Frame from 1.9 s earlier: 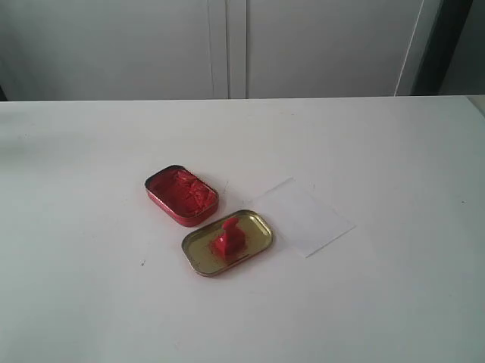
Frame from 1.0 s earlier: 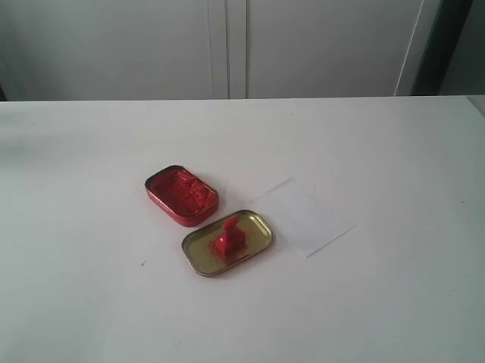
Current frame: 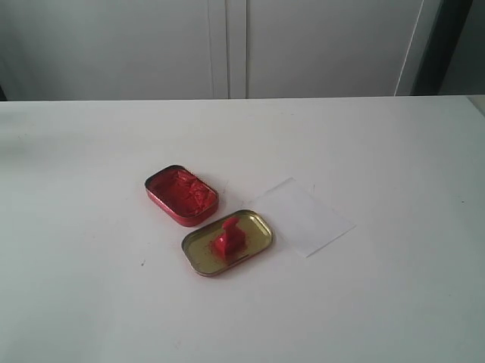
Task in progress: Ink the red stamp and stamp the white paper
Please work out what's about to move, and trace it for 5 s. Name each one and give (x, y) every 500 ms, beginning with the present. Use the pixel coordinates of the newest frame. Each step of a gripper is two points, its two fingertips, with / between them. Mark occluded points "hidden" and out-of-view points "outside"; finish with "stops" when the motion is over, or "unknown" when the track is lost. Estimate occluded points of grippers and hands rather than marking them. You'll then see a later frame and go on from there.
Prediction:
robot's right gripper: outside outside outside outside outside (483, 119)/(483, 119) (435, 110)/(435, 110) (410, 119)/(410, 119) (380, 136)/(380, 136) (338, 149)/(338, 149) (310, 165)/(310, 165)

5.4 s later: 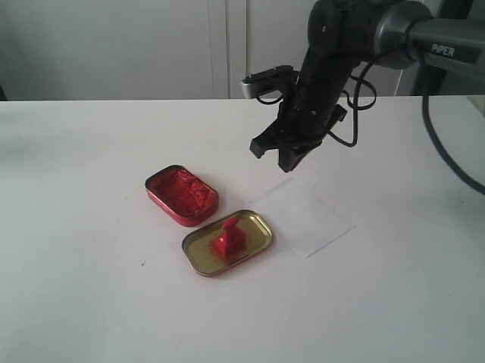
red stamp: (229, 239) (229, 239) (229, 239) (229, 239) (229, 239) (229, 239) (229, 239) (229, 239) (224, 222) (214, 193) (203, 170)
robot's right gripper: (283, 169)/(283, 169) (265, 183)/(265, 183) (256, 187)/(256, 187) (231, 193)/(231, 193) (229, 214)/(229, 213) (232, 225)/(222, 208) (233, 241)/(223, 224) (233, 243)/(224, 229) (230, 239)/(227, 233) (222, 217)/(222, 210) (199, 160)/(203, 155)

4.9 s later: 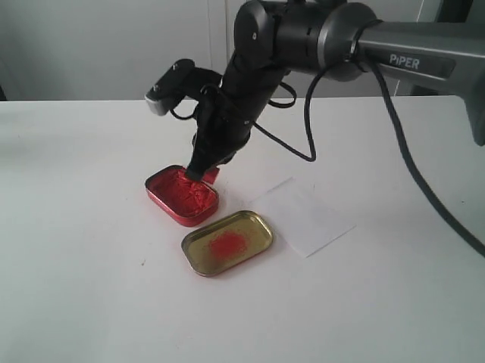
red stamp: (206, 169) (189, 172) (180, 177) (184, 184) (187, 189) (189, 189) (190, 189) (195, 188) (199, 187) (197, 185) (196, 182)
red ink tin: (182, 195) (182, 195) (182, 195) (182, 195) (182, 195) (183, 195) (185, 194) (189, 194) (192, 194) (192, 192) (190, 190)
robot's right gripper: (202, 172)/(206, 167) (183, 161)/(188, 156) (174, 174)/(180, 170) (183, 191)/(189, 187) (188, 201)/(194, 198) (191, 199)/(196, 196) (191, 198)/(197, 194) (196, 192)/(201, 188) (197, 195)/(202, 191) (196, 193)/(202, 189) (189, 176)/(195, 173)

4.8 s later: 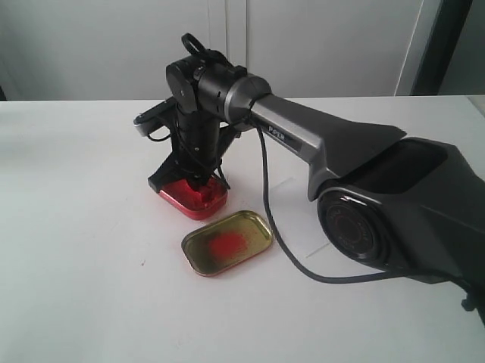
red stamp: (196, 182) (197, 181) (199, 181) (195, 180) (201, 175) (248, 178) (290, 194) (292, 198) (294, 202) (293, 207) (292, 208)
robot's right gripper: (194, 187)/(200, 183) (187, 174)/(193, 172) (194, 180)/(201, 178) (187, 181)/(194, 180) (189, 176)/(196, 175) (240, 176)/(247, 175) (290, 197)/(297, 194) (308, 194)/(314, 191) (290, 204)/(296, 201) (287, 206)/(294, 203) (289, 219)/(294, 216)

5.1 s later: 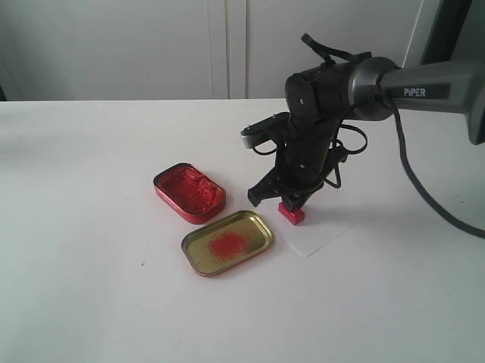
red stamp: (292, 208) (292, 208) (292, 208) (292, 207) (291, 201) (290, 194) (288, 190) (293, 190) (305, 215) (300, 242) (299, 259)
robot's right gripper: (290, 221)/(296, 218) (290, 223)/(296, 220) (289, 219)/(295, 216) (288, 217)/(293, 213) (288, 212)/(292, 208) (286, 196)/(290, 192) (282, 192)/(287, 187) (286, 187)/(291, 186) (300, 212)/(305, 213) (293, 243)/(298, 245) (290, 256)/(295, 259)

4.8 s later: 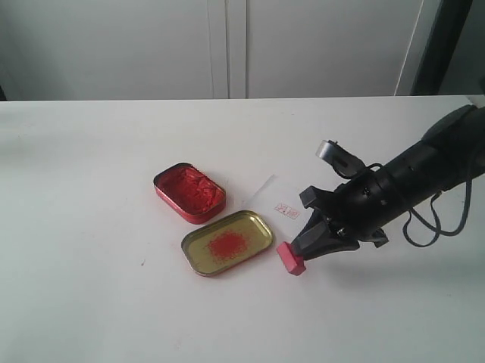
red stamp: (298, 255) (301, 265) (301, 266) (302, 266) stops
robot's right gripper: (290, 251)/(295, 253) (291, 260)/(297, 263) (288, 262)/(296, 266) (284, 257)/(303, 267) (309, 239)/(330, 244) (330, 235)/(330, 235) (357, 243)/(358, 243) (406, 230)/(407, 230) (417, 220)/(417, 220) (436, 219)/(436, 219) (441, 219)/(441, 219)

